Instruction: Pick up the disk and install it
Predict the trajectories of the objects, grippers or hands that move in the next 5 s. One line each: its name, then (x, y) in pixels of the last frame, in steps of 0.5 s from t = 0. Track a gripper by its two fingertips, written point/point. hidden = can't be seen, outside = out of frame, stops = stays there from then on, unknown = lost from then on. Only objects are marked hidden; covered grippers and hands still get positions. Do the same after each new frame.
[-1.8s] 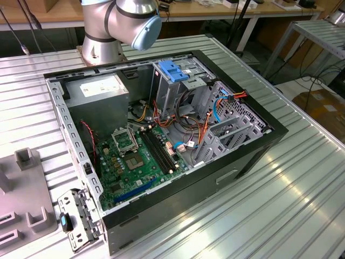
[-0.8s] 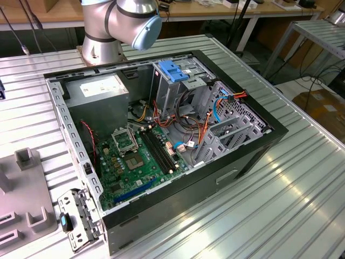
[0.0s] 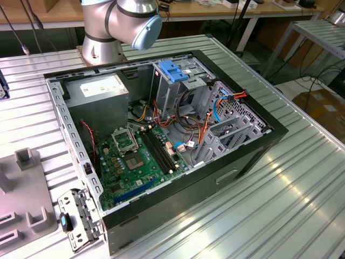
hard disk in blue caddy: (3, 87) (3, 84) (4, 81) (5, 79) (6, 74) (7, 70) (8, 67) (9, 63) (10, 61) (11, 58) (12, 57)

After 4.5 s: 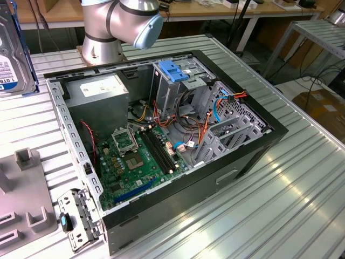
hard disk in blue caddy: (11, 58) (12, 57) (13, 56) (14, 55) (16, 53) (17, 52) (19, 52) (21, 51) (23, 50) (32, 49) (42, 48)
gripper: outside outside outside outside outside outside outside outside outside outside (13, 26)/(16, 36)

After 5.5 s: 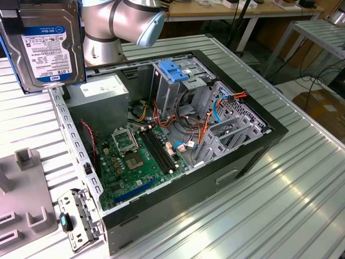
hard disk in blue caddy: (46, 47) (49, 47) (53, 46) (56, 46) (59, 45) (63, 45) (66, 44) (68, 44) (70, 44) (71, 46) (73, 47)
gripper: (17, 25)/(20, 36) (21, 25)/(24, 35) (25, 25)/(28, 35) (29, 24)/(32, 34) (32, 24)/(36, 34) (36, 24)/(40, 34) (40, 24)/(44, 33) (44, 23)/(48, 33) (45, 24)/(50, 34) (47, 25)/(51, 35) (48, 27)/(52, 37)

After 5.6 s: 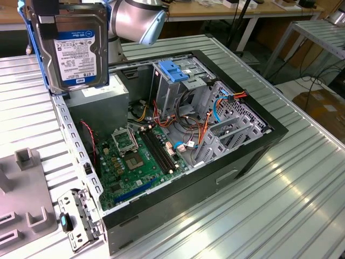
hard disk in blue caddy: (74, 50) (76, 51) (79, 51) (84, 50) (91, 50) (98, 49) (108, 47) (116, 47) (120, 46) stops
gripper: (49, 29)/(54, 39) (51, 31)/(55, 41) (54, 31)/(58, 41) (59, 31)/(64, 41) (66, 30)/(71, 40) (73, 29)/(79, 39) (83, 29)/(88, 38) (93, 28)/(99, 37) (101, 27)/(107, 36) stops

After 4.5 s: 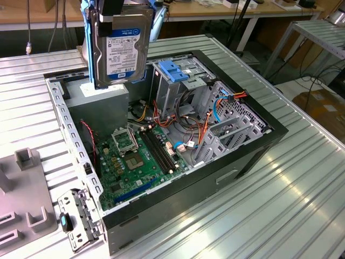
gripper: (101, 27)/(107, 36) (102, 27)/(108, 36) (102, 27)/(108, 36) (102, 28)/(108, 37) (103, 29)/(109, 38) (104, 30)/(110, 39) (104, 30)/(110, 40) stops

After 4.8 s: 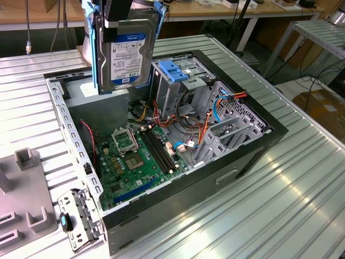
hard disk in blue caddy: (127, 50) (127, 50) (128, 50) (130, 50) (132, 50) (133, 50) (135, 50) (137, 50) (139, 50) stops
gripper: (106, 32)/(112, 41) (107, 32)/(113, 42) (108, 32)/(114, 42) (110, 32)/(116, 42) (112, 32)/(118, 42) (114, 32)/(120, 41) (116, 32)/(122, 41) (118, 32)/(124, 41) (120, 32)/(126, 41) (121, 32)/(128, 41) (123, 32)/(129, 41)

